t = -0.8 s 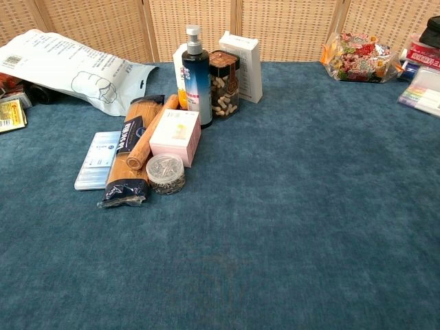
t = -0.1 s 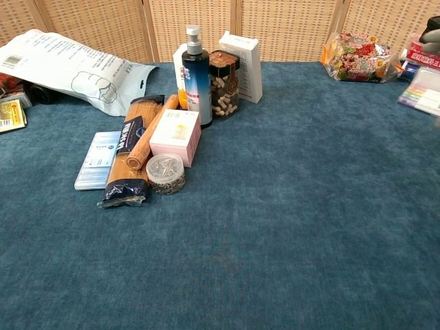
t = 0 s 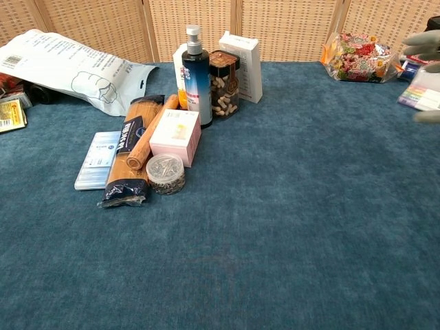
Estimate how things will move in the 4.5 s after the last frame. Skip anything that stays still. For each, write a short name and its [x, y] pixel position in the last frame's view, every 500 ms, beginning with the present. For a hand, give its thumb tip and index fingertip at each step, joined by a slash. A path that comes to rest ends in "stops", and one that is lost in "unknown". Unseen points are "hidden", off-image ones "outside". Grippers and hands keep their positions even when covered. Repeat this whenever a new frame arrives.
tall white carton box: [241, 67] [241, 67] [241, 67] [241, 67] [241, 67] [241, 67] [239, 72] [241, 76] [251, 59] [258, 44]
blue pump bottle: [197, 82] [197, 82] [197, 82] [197, 82] [197, 82] [197, 82] [191, 84] [179, 86] [166, 90] [160, 93]
five-fingered robot hand: [415, 118]/[403, 41] [353, 101]/[349, 41] [300, 83]/[303, 36] [267, 71]/[275, 28] [248, 68]/[259, 29] [235, 71]/[246, 35] [226, 69]/[237, 39] [227, 61]/[237, 39] [241, 31]/[248, 18] [248, 9]/[254, 0]

